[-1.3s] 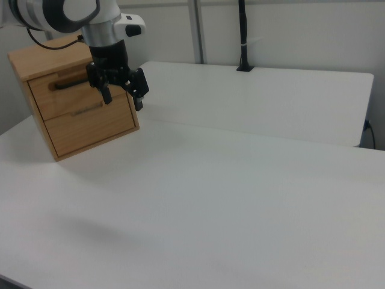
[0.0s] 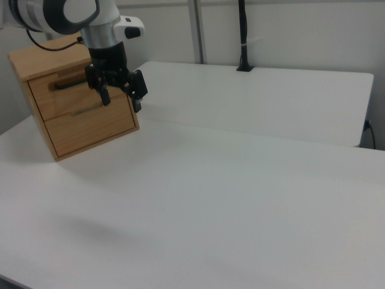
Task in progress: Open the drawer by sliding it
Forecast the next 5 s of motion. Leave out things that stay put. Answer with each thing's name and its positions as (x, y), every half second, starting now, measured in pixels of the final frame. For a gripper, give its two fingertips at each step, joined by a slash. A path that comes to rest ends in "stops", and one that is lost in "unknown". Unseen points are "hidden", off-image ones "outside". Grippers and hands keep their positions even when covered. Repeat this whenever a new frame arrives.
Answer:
gripper: (136, 110)/(108, 104) (134, 112)/(106, 105) (112, 112)/(88, 103) (96, 95)/(83, 73) (81, 91)/(74, 77) (81, 91)/(75, 78) (82, 90)/(77, 79) (79, 85)/(77, 82) (80, 85)/(78, 81) (82, 86)/(80, 83) (90, 89)/(88, 86)

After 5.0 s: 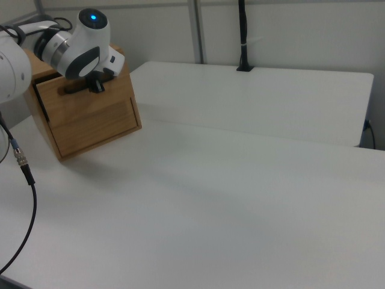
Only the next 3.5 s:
wooden drawer with black handle: (84, 91) (89, 94) (93, 97) (96, 99) (99, 101) stops
gripper: (90, 89)/(88, 86) (95, 93)/(93, 90) (101, 98)/(99, 95) (109, 101)/(107, 98) (118, 104)/(115, 100) (130, 101)/(112, 82) (134, 105)/(115, 93) (142, 105)/(116, 102)

